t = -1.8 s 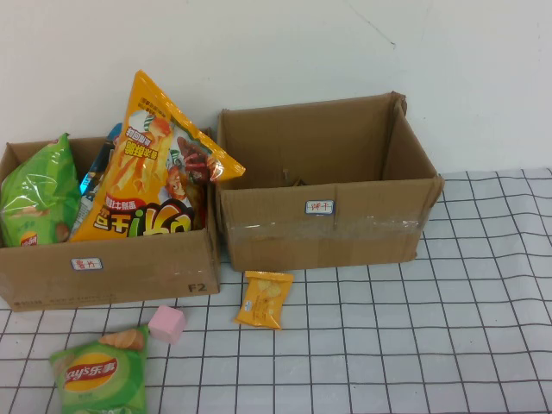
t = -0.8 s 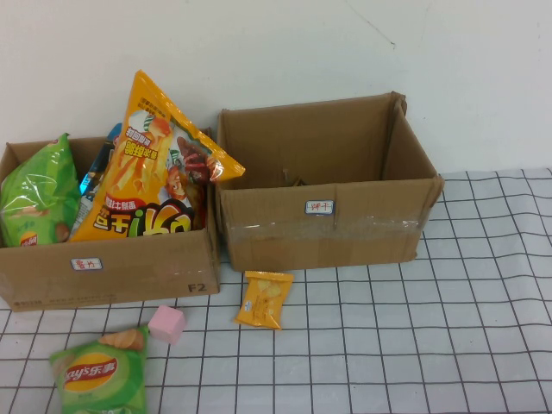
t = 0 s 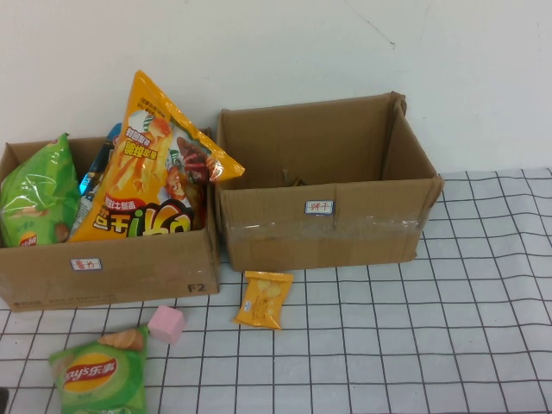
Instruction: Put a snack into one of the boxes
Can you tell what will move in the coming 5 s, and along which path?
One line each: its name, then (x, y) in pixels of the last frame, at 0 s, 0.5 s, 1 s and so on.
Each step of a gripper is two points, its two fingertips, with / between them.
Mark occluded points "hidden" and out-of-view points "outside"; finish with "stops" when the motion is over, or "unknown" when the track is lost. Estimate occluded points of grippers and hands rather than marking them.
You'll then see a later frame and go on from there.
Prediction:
green Lay's chip bag: (103, 385) (103, 385) (103, 385) (103, 385) (74, 284) (44, 184) (24, 108) (45, 130) (68, 141) (64, 144) (64, 144)
robot's left gripper: (12, 409)/(12, 409) (24, 390)/(25, 390) (56, 405)/outside outside outside (74, 311)/(99, 310) (50, 142)/(77, 145) (84, 168)/(107, 167) (84, 149)/(125, 153) (11, 174)/(12, 175) outside

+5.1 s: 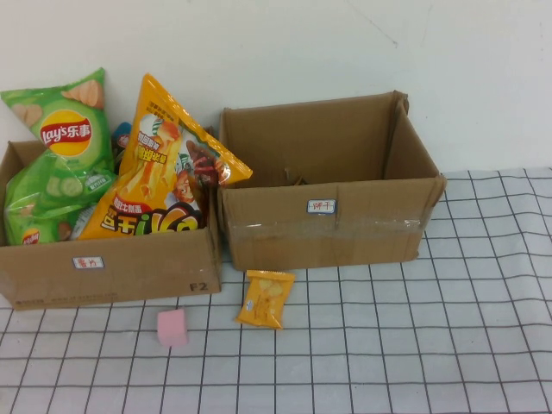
small orange biscuit packet: (264, 299) (264, 299) (264, 299) (264, 299) (264, 299) (264, 299) (264, 299) (250, 300) (242, 298) stops
robot's right gripper: outside outside (465, 276)/(465, 276) (382, 232)/(382, 232) (279, 250)/(322, 247) (235, 288)/(282, 272) (237, 295)/(277, 288) (233, 308)/(268, 301) (235, 314)/(236, 313) (221, 298)/(250, 294) (229, 288)/(271, 293)

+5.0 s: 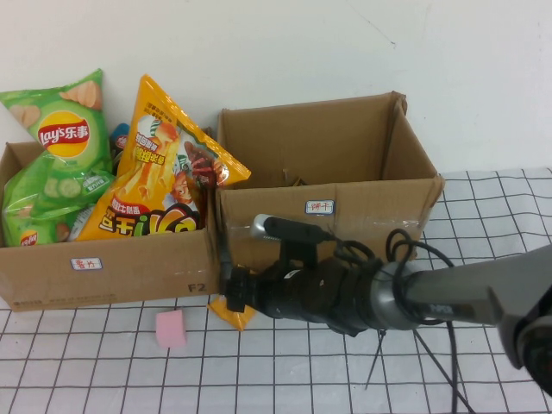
green Lay's chip bag: (64, 144) (64, 144) (60, 147) (54, 151) stops
small orange biscuit packet: (243, 300) (237, 298) (226, 307) (233, 276) (286, 168) hidden hidden hidden hidden hidden hidden
large orange snack bag: (160, 180) (160, 180) (153, 184) (141, 195) stops
cardboard box marked F2: (105, 223) (105, 223) (99, 224) (92, 230) stops
green Lay's chip bag: (41, 211) (41, 211) (36, 213) (26, 217) stops
blue snack bag: (104, 182) (104, 182) (99, 185) (90, 191) stops
robot's right gripper: (229, 288)/(271, 293) (219, 291)/(258, 294) (222, 305)/(234, 304) (225, 275)/(239, 270) (283, 106)/(298, 99) (283, 113)/(302, 108) (360, 25)/(360, 25) (510, 196)/(511, 196) outside outside outside

